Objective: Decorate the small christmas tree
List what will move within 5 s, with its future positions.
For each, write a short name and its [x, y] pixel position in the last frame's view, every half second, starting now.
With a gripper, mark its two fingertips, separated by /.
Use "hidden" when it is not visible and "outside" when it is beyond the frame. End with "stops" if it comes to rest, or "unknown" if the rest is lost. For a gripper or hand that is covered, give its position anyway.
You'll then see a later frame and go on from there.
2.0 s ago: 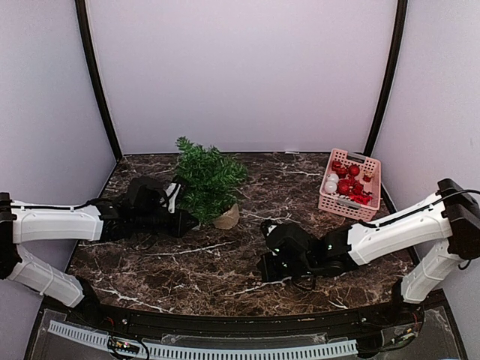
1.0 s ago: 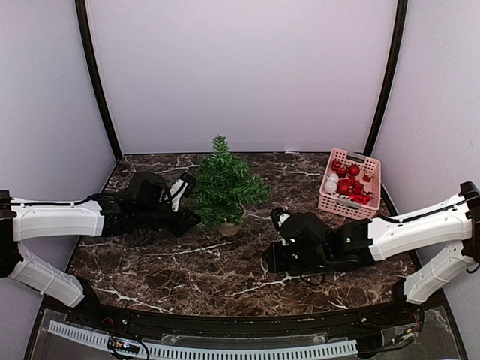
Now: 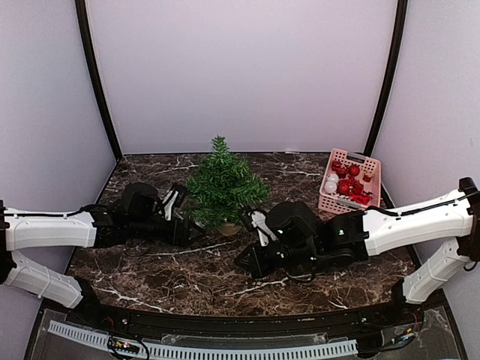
thin wire string lights: [232, 232] [230, 226] [231, 217] [232, 213] [234, 211] [235, 214] [231, 218] stops
robot's left gripper: [190, 230]/[205, 234] [199, 235]/[212, 237] [203, 232]/[209, 233] [204, 231]/[205, 231] [201, 230]/[201, 230] [196, 228]/[197, 228] [187, 219]/[190, 219] [164, 207]/[180, 209] [200, 228]/[216, 228] [207, 228]/[218, 227] [204, 222]/[205, 222]
robot's right gripper: [236, 262]/[236, 262] [232, 250]/[232, 250] [245, 216]/[245, 216] [249, 208]/[249, 208] [265, 211]/[265, 211] [271, 235]/[271, 235] [258, 245]/[258, 245] [252, 246]/[252, 246] [252, 241]/[252, 241] stops

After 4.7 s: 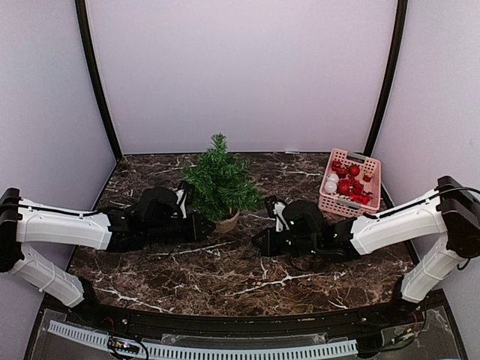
robot's left gripper: [208, 227]/[214, 226] [200, 222]/[201, 222] [194, 222]/[195, 222] [191, 222]/[192, 222] [190, 222]/[191, 222] [190, 221]/[190, 221] [189, 221]/[190, 221] [189, 224]/[189, 224] [188, 224]/[189, 224] [183, 221]/[187, 221] [159, 213]/[176, 214]
robot's right gripper: [253, 240]/[253, 240] [258, 240]/[258, 240] [253, 226]/[253, 226] [255, 220]/[255, 220] [251, 228]/[251, 228] [238, 229]/[238, 229] [249, 224]/[249, 224] [253, 217]/[253, 217] [250, 224]/[250, 224] [242, 231]/[242, 231] [239, 231]/[239, 231]

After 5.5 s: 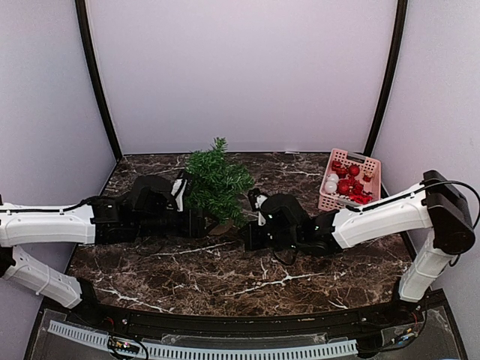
small green christmas tree: [215, 189] [215, 189] [215, 189] [228, 189] [226, 187] [226, 187] [222, 188] [217, 189] [213, 191] stops
robot's left gripper: [199, 219]/[217, 220] [212, 222]/[231, 222] [216, 220]/[223, 220] [219, 221]/[220, 220] [219, 220]/[220, 220] [216, 220]/[217, 219] [204, 223]/[205, 223] [194, 222]/[195, 222] [187, 220]/[194, 222] [165, 240]/[181, 243] [169, 260]/[186, 260]
robot's right gripper: [240, 232]/[240, 232] [242, 231]/[242, 231] [241, 231]/[241, 231] [239, 240]/[253, 238] [241, 248]/[252, 246] [236, 251]/[241, 250] [241, 250]/[241, 250] [247, 243]/[247, 243] [240, 231]/[240, 231] stops

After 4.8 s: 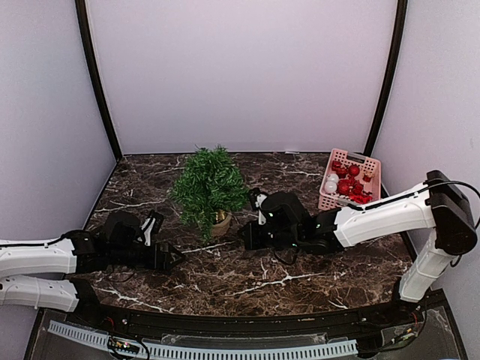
robot's left gripper: [168, 257]/[185, 258] [172, 264]/[189, 264] [179, 263]/[190, 265] [192, 265]/[193, 265] [227, 252]/[227, 252] [251, 242]/[251, 242] [259, 229]/[260, 229] [260, 228]/[261, 228] [232, 228]/[244, 231] [190, 239]/[207, 240] [196, 236]/[211, 236]
robot's right gripper: [240, 233]/[240, 233] [239, 232]/[239, 232] [239, 232]/[239, 232] [237, 231]/[243, 231] [262, 219]/[283, 219] [285, 235]/[299, 235] [272, 242]/[285, 245] [270, 229]/[277, 233] [274, 220]/[274, 220] [282, 209]/[282, 209] [282, 205]/[282, 205]

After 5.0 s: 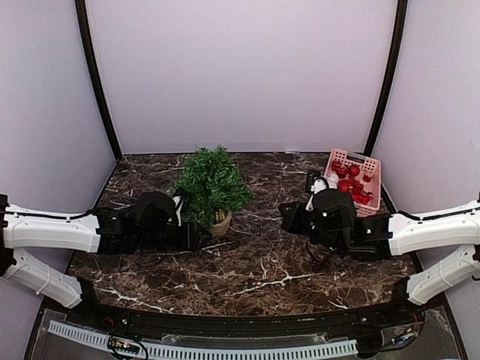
small green christmas tree: [211, 191] [211, 191] [210, 191] [208, 192] [207, 192] [204, 193] [202, 192] [202, 192] [203, 192] [206, 194] [226, 208]
thin wire string lights: [227, 209] [227, 210] [227, 209] [225, 205] [223, 203] [221, 203] [218, 203] [217, 203] [218, 203] [220, 205] [236, 217]
robot's left gripper: [197, 236]/[211, 235] [202, 236]/[203, 236] [191, 232]/[192, 232] [185, 232]/[185, 233] [182, 232]/[183, 232] [176, 234]/[177, 234] [162, 230]/[175, 233] [167, 214]/[182, 214] [198, 222]/[216, 221] [201, 219]/[207, 218] [201, 223]/[202, 223]
robot's right gripper: [282, 206]/[282, 206] [282, 210]/[282, 210] [291, 208]/[291, 208] [289, 184]/[289, 184] [285, 179]/[285, 179] [282, 186]/[282, 186] [274, 191]/[274, 191] [271, 191]/[271, 191] [274, 191]/[274, 191] [275, 190]/[275, 190] [281, 191]/[281, 191]

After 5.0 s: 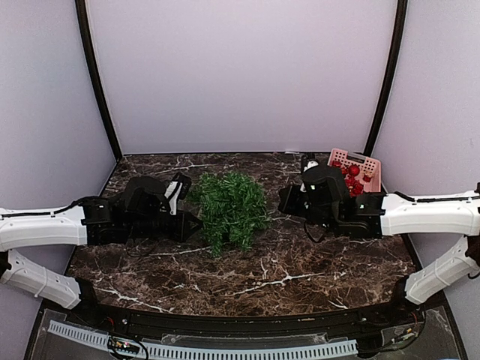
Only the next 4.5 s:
small green christmas tree: [227, 209] [226, 213] [214, 211] [214, 212] [214, 212] [214, 210] [222, 208] [227, 205] [219, 198] [222, 196]
thin wire string lights: [237, 218] [235, 220] [225, 218] [224, 218] [222, 217] [221, 215] [229, 214] [234, 211] [235, 199] [237, 205]
robot's left gripper: [200, 223]/[201, 223] [198, 227]/[199, 227] [190, 227]/[191, 227] [190, 227]/[191, 227] [190, 227]/[191, 227] [198, 226]/[198, 226] [211, 221]/[212, 221] [206, 221]/[207, 221] [199, 220]/[199, 220] [199, 222]/[200, 222]
robot's right gripper: [282, 192]/[282, 192] [279, 196]/[279, 196] [273, 195]/[273, 195] [268, 193]/[268, 193] [251, 196]/[251, 196] [236, 188]/[236, 188] [238, 175]/[238, 175] [246, 170]/[246, 170] [267, 164]/[267, 164] [270, 172]/[270, 172]

